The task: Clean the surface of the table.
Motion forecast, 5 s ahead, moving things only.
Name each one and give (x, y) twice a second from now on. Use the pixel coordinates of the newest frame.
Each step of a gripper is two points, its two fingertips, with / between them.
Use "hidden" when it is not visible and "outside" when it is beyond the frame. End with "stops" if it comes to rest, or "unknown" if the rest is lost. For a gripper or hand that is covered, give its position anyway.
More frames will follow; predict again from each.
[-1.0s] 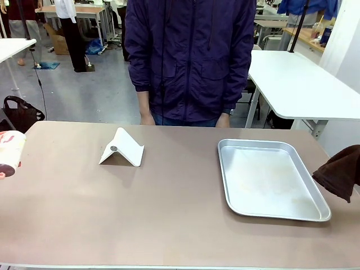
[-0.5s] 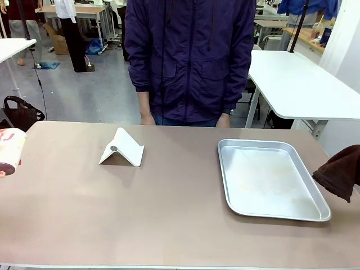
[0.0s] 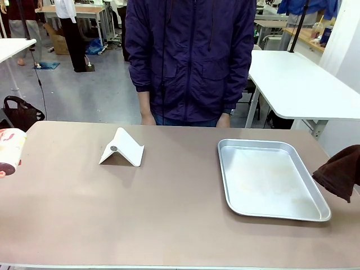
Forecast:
pink lint roller with black handle: (8, 151) (16, 144) (67, 121) (111, 122) (127, 131) (128, 136) (124, 144) (123, 143) (125, 142) stops
dark brown cloth: (342, 172) (339, 165) (265, 150) (214, 147) (196, 168) (193, 173) (192, 174) (192, 176) (192, 177) (192, 179) (192, 181)
robot's left gripper: outside outside (34, 107)/(34, 114) (104, 114)/(100, 119) (118, 122)/(113, 125) (117, 126)/(112, 129) (110, 136)/(105, 139) (113, 135)/(107, 138) (117, 132)/(112, 135) (117, 133)/(112, 135) (119, 132)/(107, 138)
robot's right gripper: outside (357, 147)/(359, 146) (268, 130)/(269, 129) (208, 122)/(208, 120) (197, 155)/(197, 154) (198, 157)/(199, 156) (199, 158)/(199, 157) (198, 164)/(197, 163) (197, 169)/(196, 167) (197, 170)/(196, 169) (203, 176)/(195, 160)

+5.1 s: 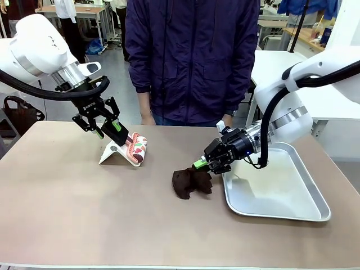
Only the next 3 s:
robot's left gripper: (119, 131)/(105, 138) (118, 123)/(96, 133) (104, 112)/(81, 125) (88, 114)/(66, 128) (60, 130)/(42, 148) (40, 136)/(29, 160) (47, 128)/(44, 155)
robot's right gripper: (202, 175)/(195, 162) (203, 176)/(195, 161) (209, 174)/(197, 159) (224, 161)/(202, 154) (242, 165)/(223, 150) (293, 172)/(291, 149) (302, 171)/(314, 147)

